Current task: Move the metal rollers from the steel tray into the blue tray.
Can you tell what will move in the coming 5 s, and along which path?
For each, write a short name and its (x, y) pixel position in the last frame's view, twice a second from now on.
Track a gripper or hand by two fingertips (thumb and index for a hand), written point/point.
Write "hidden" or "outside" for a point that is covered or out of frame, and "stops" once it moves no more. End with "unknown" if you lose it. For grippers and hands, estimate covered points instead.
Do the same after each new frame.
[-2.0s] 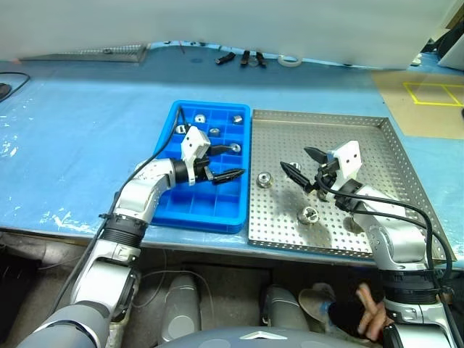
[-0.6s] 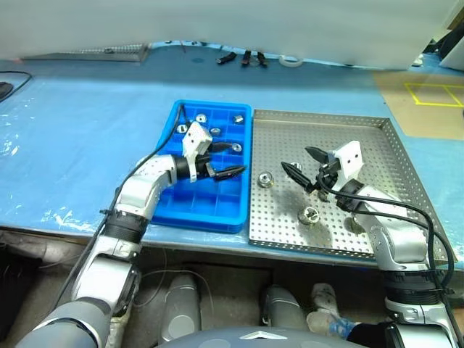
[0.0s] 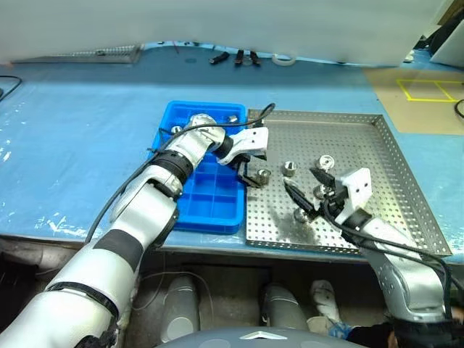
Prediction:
metal roller: (263, 176) (246, 178) (239, 176) (236, 175) (241, 161) (208, 136) (179, 140) (175, 153) (175, 157) (176, 158) (160, 163)
metal roller: (289, 168) (275, 166) (269, 165) (265, 165) (270, 165) hidden hidden hidden hidden hidden hidden
metal roller: (302, 215) (289, 210) (284, 207) (281, 206) (286, 208) (304, 215) (311, 218) (310, 218) (311, 218) (312, 218) (300, 213)
metal roller: (326, 163) (308, 157) (301, 155) (297, 154) (303, 155) (327, 164) (335, 167) (334, 166) (335, 167) (337, 167) (320, 161)
metal roller: (321, 191) (309, 184) (302, 182) (299, 181) (304, 183) hidden hidden hidden hidden hidden hidden
metal roller: hidden hidden hidden (325, 206) hidden (350, 221) hidden hidden hidden (358, 228) (344, 218)
left gripper: (261, 186)/(265, 159) (249, 192)/(253, 170) (239, 186)/(244, 170) (236, 183)/(241, 168) (244, 170)/(249, 154) (218, 144)/(214, 130) (189, 142)/(179, 133) (185, 153)/(174, 149) (190, 151)/(168, 148) (237, 138)/(218, 119) (278, 155)/(259, 136)
right gripper: (284, 182)/(310, 169) (287, 194)/(317, 185) (286, 196)/(316, 187) (284, 192)/(315, 183) (278, 184)/(307, 171) (244, 157)/(266, 136) (235, 161)/(254, 139) (236, 163)/(254, 141) (236, 163)/(255, 141) (253, 155)/(276, 135) (282, 162)/(312, 147)

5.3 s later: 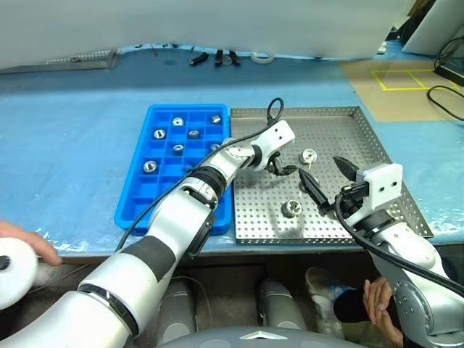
metal roller: (149, 167) (148, 168) (147, 168) (147, 169) hidden (172, 159) (173, 158) (175, 157) (176, 157) hidden (148, 167)
metal roller: (275, 165) (274, 165) (274, 165) (270, 156) (242, 146) (196, 163) (168, 180) (162, 190) (164, 195) hidden (139, 208)
metal roller: (291, 209) (291, 209) (290, 209) (290, 209) (297, 212) (307, 216) (310, 218) (311, 218) (312, 218) (308, 216) (296, 210)
metal roller: (308, 157) (307, 156) (306, 156) (306, 156) hidden (332, 165) (334, 166) (336, 167) (337, 167) (331, 166) (314, 160)
metal roller: (308, 184) (306, 185) (306, 184) (307, 184) hidden hidden hidden hidden hidden (323, 191) (314, 186)
metal roller: (335, 211) (334, 210) hidden hidden (351, 223) hidden hidden hidden hidden (355, 221) (346, 214)
left gripper: (297, 168)/(279, 152) (287, 173)/(275, 157) (281, 174)/(273, 160) (277, 162)/(268, 149) (251, 153)/(239, 140) (206, 170)/(193, 157) (178, 187)/(163, 175) (174, 190)/(154, 176) (186, 179)/(165, 161) (231, 169)/(217, 148) (278, 194)/(275, 169)
right gripper: (299, 168)/(333, 157) (302, 170)/(337, 160) (302, 172)/(337, 163) (296, 169)/(330, 158) (269, 159)/(297, 142) (234, 157)/(254, 135) (220, 162)/(237, 138) (220, 165)/(236, 140) (222, 164)/(238, 140) (257, 163)/(280, 143) (295, 178)/(326, 163)
hand on the left: (381, 301)/(366, 283) (383, 301)/(367, 280) (384, 301)/(369, 280) (385, 300)/(370, 279) outside outside outside outside outside (388, 308)/(381, 292) outside
hand on the right: (371, 289)/(373, 322) (373, 288)/(376, 321) (374, 288)/(377, 321) (374, 286)/(377, 320) outside outside outside outside outside (376, 310)/(386, 337) outside
second person's left hand: (0, 279)/(58, 262) (5, 294)/(68, 262) (4, 295)/(64, 270) outside outside outside outside outside outside outside outside

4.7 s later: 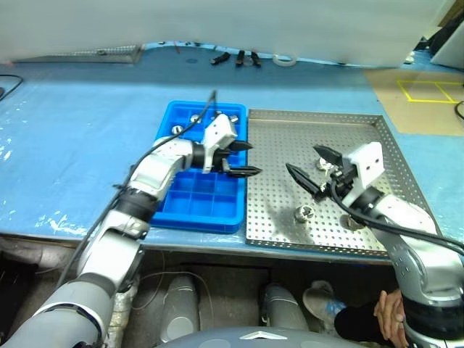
metal roller: hidden (148, 167) (145, 169) (141, 171) stops
metal roller: hidden (139, 208) (136, 210) (133, 212) stops
metal roller: (304, 214) (290, 207) (288, 207) (286, 207) hidden hidden hidden hidden hidden hidden hidden
metal roller: (325, 164) (305, 156) (302, 155) (298, 154) (296, 153) (290, 155) (259, 159) (255, 160) (261, 151) (273, 151) (284, 151)
metal roller: (323, 191) (307, 183) (303, 181) stops
metal roller: (355, 221) (338, 207) (339, 207) (339, 207) hidden hidden hidden hidden hidden hidden hidden
left gripper: (262, 170)/(253, 146) (291, 215)/(294, 189) (287, 219)/(290, 191) (283, 224)/(286, 194) (284, 225)/(288, 197) (283, 224)/(287, 197) (281, 221)/(283, 194) (279, 220)/(282, 193) (278, 218)/(281, 191) (278, 212)/(279, 186) (278, 206)/(277, 181)
right gripper: (286, 164)/(313, 146) (304, 190)/(338, 178) (306, 192)/(341, 181) (308, 194)/(344, 183) (307, 192)/(343, 181) (305, 190)/(340, 178) (302, 189)/(336, 175) (299, 187)/(333, 174) (298, 188)/(330, 174) stops
hand on the right: (376, 310)/(386, 337) outside outside (313, 206)/(288, 203) (336, 206)/(323, 199) (303, 162)/(289, 149) (274, 161)/(247, 152) (278, 164)/(255, 149) (276, 157)/(262, 141) (309, 157)/(294, 144) (341, 157)/(325, 148)

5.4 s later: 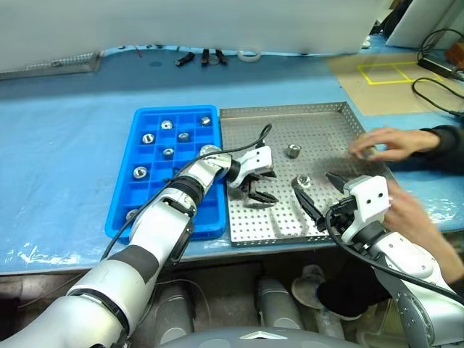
metal roller: (140, 173) (144, 171) (146, 170) (141, 173) (121, 182) (115, 186) (114, 188) (112, 190) (111, 191) (122, 184) (142, 175)
metal roller: (132, 215) hidden (137, 212) (133, 216) (116, 227) (111, 232) (111, 233) (110, 236) (107, 238) hidden hidden
metal roller: (368, 152) (331, 165) (333, 170) (327, 166) (308, 158) (301, 156) (298, 156) (297, 156) (296, 155) (307, 159) hidden
metal roller: (294, 151) (296, 152) (298, 153) (293, 150) (274, 146) (267, 145) (265, 144) (262, 145) (262, 145) (273, 147) (296, 154)
metal roller: (302, 182) (304, 182) (306, 183) (304, 182) hidden (276, 174) (276, 174) (273, 176) (267, 174) (241, 163) (225, 167)
metal roller: hidden hidden (341, 207) (337, 203) (321, 194) (315, 190) (313, 189) (309, 190) (308, 189) (321, 193) hidden
left gripper: (278, 201)/(276, 176) (278, 199)/(276, 175) (288, 203)/(287, 177) (309, 207)/(308, 180) (307, 201)/(303, 174) (298, 190)/(289, 169) (285, 184)/(276, 167) (284, 182)/(273, 170) (277, 179)/(267, 168) (253, 172)/(249, 158) (235, 174)/(229, 160)
right gripper: (294, 186)/(326, 173) (294, 186)/(324, 172) (307, 194)/(340, 181) (339, 208)/(379, 201) (339, 213)/(381, 207) (329, 209)/(369, 203) (325, 208)/(364, 201) (324, 209)/(363, 202) (317, 202)/(354, 193) (292, 177)/(323, 160) (270, 172)/(295, 151)
hand on the left: (377, 210)/(381, 183) outside outside (394, 294)/(381, 289) (373, 279)/(361, 271) (370, 279)/(359, 268) (369, 279)/(359, 267) (366, 277)/(355, 265) (366, 278)/(354, 265) (375, 289)/(362, 268) outside
hand on the right: (368, 157)/(350, 151) outside outside (392, 289)/(403, 319) (370, 272)/(378, 294) (366, 270)/(374, 297) (365, 271)/(376, 303) (361, 268)/(369, 298) (360, 268)/(369, 298) (367, 273)/(374, 306) outside
second person's left hand: outside outside outside outside outside (0, 342)/(12, 333) (0, 338)/(28, 324) (0, 341)/(29, 326) outside outside outside

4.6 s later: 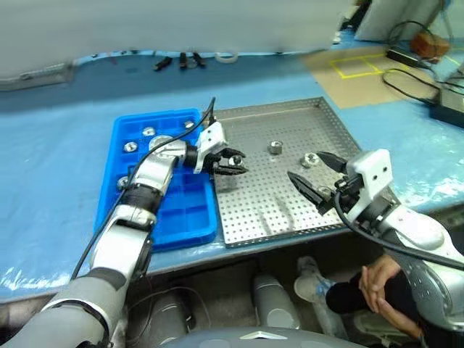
metal roller: (124, 183) (147, 173) (170, 163) (184, 157) hidden hidden (160, 165) (161, 164) stops
metal roller: (310, 160) hidden hidden hidden hidden (350, 178) (348, 176) (350, 176) stops
metal roller: (276, 148) (301, 155) (326, 162) (341, 167) hidden (317, 158) (314, 157) (315, 157) stops
metal roller: (236, 161) (222, 168) (208, 175) (197, 179) (195, 181) hidden hidden hidden hidden hidden hidden
metal roller: (324, 194) hidden hidden hidden (368, 231) (356, 218) (354, 215) (356, 216) stops
left gripper: (248, 170)/(245, 156) (232, 175)/(225, 161) (217, 180)/(205, 165) (217, 179)/(198, 158) (256, 167)/(245, 143) (289, 186)/(284, 158) (299, 191)/(295, 163) (298, 189)/(292, 162) (298, 186)/(289, 160) stops
right gripper: (287, 172)/(317, 153) (266, 172)/(289, 150) (245, 173)/(262, 148) (242, 172)/(256, 147) (285, 170)/(309, 154) (329, 190)/(359, 181) (338, 204)/(367, 198) (345, 208)/(370, 199) (352, 212)/(374, 201) (354, 220)/(372, 208) (349, 223)/(368, 212)
hand on the left: (377, 291)/(363, 268) outside outside outside outside (392, 307)/(382, 320) stops
hand on the right: (368, 274)/(375, 308) outside outside outside outside (399, 330)/(393, 345) stops

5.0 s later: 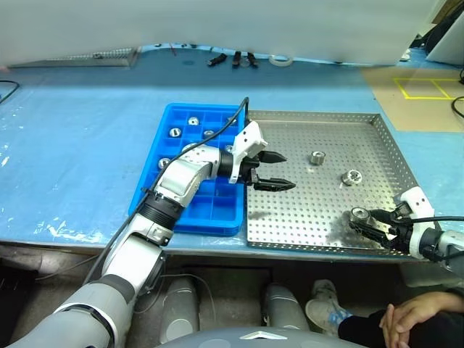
metal roller: (164, 164) (163, 164) hidden hidden (192, 154) (193, 154) hidden hidden hidden hidden hidden
metal roller: hidden hidden (153, 202) hidden hidden hidden (167, 194) hidden hidden hidden hidden
metal roller: (352, 178) (351, 177) (352, 176) hidden (388, 198) (388, 198) (370, 189) (349, 177) (345, 175) (343, 175) (339, 175)
metal roller: (318, 158) (316, 157) (316, 157) hidden hidden hidden (334, 165) (314, 157) stops
metal roller: hidden hidden (178, 186) (194, 182) (206, 178) (207, 178) (194, 180) hidden hidden (177, 186) (177, 186)
metal roller: (359, 217) (362, 214) (322, 175) (251, 153) (233, 154) (230, 166) (223, 162) hidden hidden hidden hidden
left gripper: (296, 186)/(287, 159) (295, 185)/(286, 159) (240, 179)/(234, 157) (211, 180)/(196, 158) (202, 180)/(184, 161) (212, 176)/(194, 157) (254, 169)/(242, 146) (273, 174)/(263, 150) (271, 177)/(260, 153) (267, 179)/(257, 155) (266, 179)/(256, 155)
right gripper: (349, 223)/(368, 212) (355, 220)/(368, 211) (313, 181)/(326, 170) (246, 163)/(254, 149) (231, 163)/(238, 152) (228, 168)/(239, 148) (301, 144)/(321, 125) (332, 165)/(356, 155) (335, 177)/(353, 169) (332, 178)/(349, 169) (330, 178)/(345, 170)
hand on the left: (390, 305)/(381, 320) (389, 303)/(380, 319) (390, 305)/(381, 320) (397, 321)/(384, 337) outside outside outside (410, 296)/(395, 313) (410, 293)/(394, 305) (397, 292)/(383, 297) (384, 290)/(366, 299)
hand on the right: (399, 328)/(393, 345) (398, 326)/(392, 344) (399, 328)/(393, 345) (402, 339)/(396, 347) outside outside outside (415, 319)/(410, 344) (410, 313)/(399, 333) outside (426, 194)/(427, 183)

